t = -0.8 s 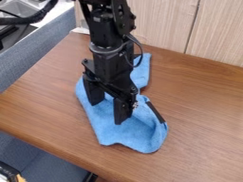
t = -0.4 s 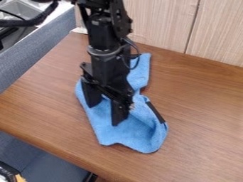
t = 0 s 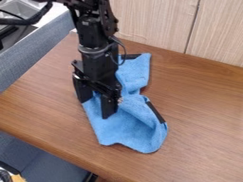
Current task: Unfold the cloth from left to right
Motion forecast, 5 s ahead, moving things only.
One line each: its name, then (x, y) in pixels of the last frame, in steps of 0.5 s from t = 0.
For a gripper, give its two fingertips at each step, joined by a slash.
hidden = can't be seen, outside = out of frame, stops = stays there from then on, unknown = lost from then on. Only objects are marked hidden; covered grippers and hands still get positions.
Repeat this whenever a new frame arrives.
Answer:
blue cloth: (122, 105) (122, 105) (120, 104) (119, 104) (120, 101) (134, 97) (150, 96) (153, 96) stops
black robot gripper: (86, 101)/(107, 117) (81, 91)/(101, 108) (86, 89)/(101, 101) (93, 89)/(101, 95) (114, 80)/(118, 82) (157, 78)/(161, 81) (187, 93)/(192, 96) (189, 99)/(195, 104) (185, 93)/(198, 109) (183, 78)/(200, 98) (179, 64)/(196, 84)

